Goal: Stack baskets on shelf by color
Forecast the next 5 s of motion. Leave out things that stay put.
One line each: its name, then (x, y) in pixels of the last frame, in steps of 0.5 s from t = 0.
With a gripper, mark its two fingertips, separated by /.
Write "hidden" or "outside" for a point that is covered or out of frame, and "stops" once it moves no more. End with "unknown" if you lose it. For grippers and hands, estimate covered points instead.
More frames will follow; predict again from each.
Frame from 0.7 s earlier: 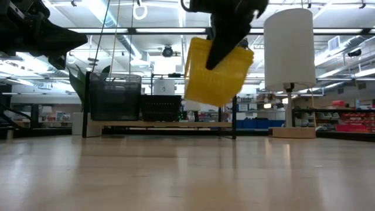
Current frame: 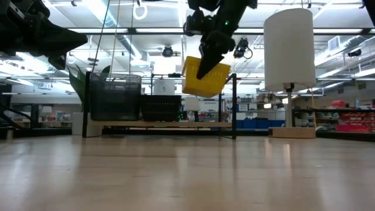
yellow plastic basket: (205, 77) (205, 86) (206, 95) (206, 104) (206, 108) stops
robot's right gripper: (196, 78)/(196, 78) (194, 90)/(194, 90) (196, 94)/(195, 94) (195, 94)/(195, 93) (195, 94)/(194, 92) (195, 94)/(194, 93) (200, 97)/(200, 96) (201, 97)/(201, 96) (198, 96)/(197, 95) (183, 79)/(183, 79) (198, 51)/(198, 53)

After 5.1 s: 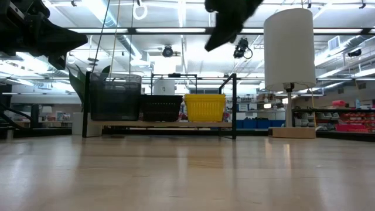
robot's right gripper: (203, 48)/(204, 50) (235, 58)/(235, 59) (265, 65)/(264, 68) (277, 61)/(276, 63) stops

